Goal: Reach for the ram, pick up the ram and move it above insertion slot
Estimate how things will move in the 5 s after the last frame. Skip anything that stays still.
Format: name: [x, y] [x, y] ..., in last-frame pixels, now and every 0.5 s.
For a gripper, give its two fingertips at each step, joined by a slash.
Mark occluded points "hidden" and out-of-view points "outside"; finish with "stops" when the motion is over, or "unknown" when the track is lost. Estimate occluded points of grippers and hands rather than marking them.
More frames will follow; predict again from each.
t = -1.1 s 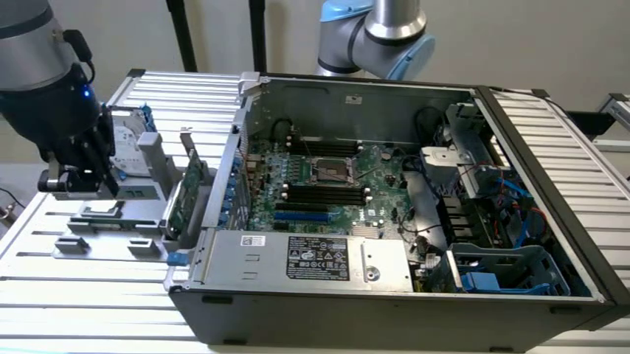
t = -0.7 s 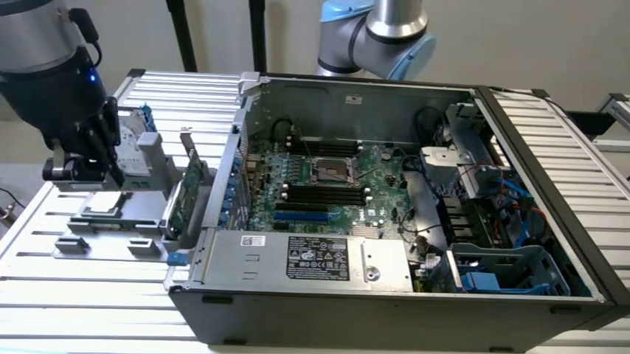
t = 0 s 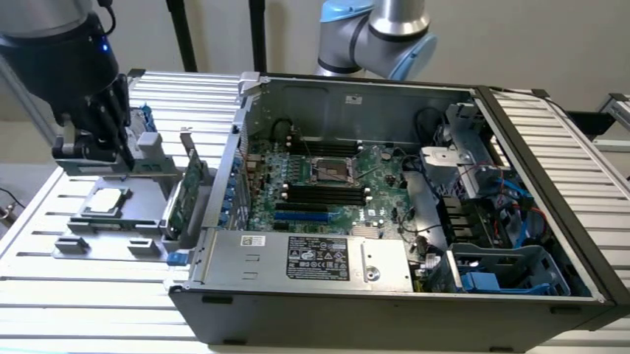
green RAM module: [119, 166] [134, 158] [150, 151] [168, 148] [186, 146] [206, 144] [225, 144] [244, 144] [264, 144] [282, 143] [299, 142]
gripper: [128, 169]/[128, 171] [142, 158]/[142, 161] [161, 153]/[160, 155] [180, 150]/[179, 152] [199, 147]/[198, 149] [218, 145]/[218, 147] [237, 145]/[237, 147] [255, 145]/[255, 147] [274, 145]/[274, 148] [293, 146]/[293, 148] [310, 145]/[311, 147]

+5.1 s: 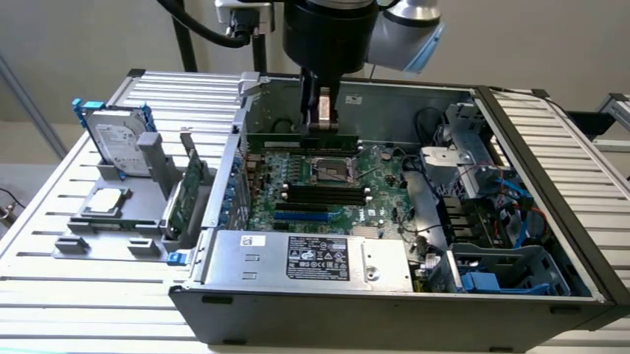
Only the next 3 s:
green RAM module: [302, 142] [311, 137] [318, 133] [323, 130] [327, 129] [330, 128] [332, 126]
gripper: [313, 144]/[313, 146] [322, 139]/[323, 141] [328, 134]/[329, 136] [333, 132]/[334, 134] [338, 131]/[339, 133] stops

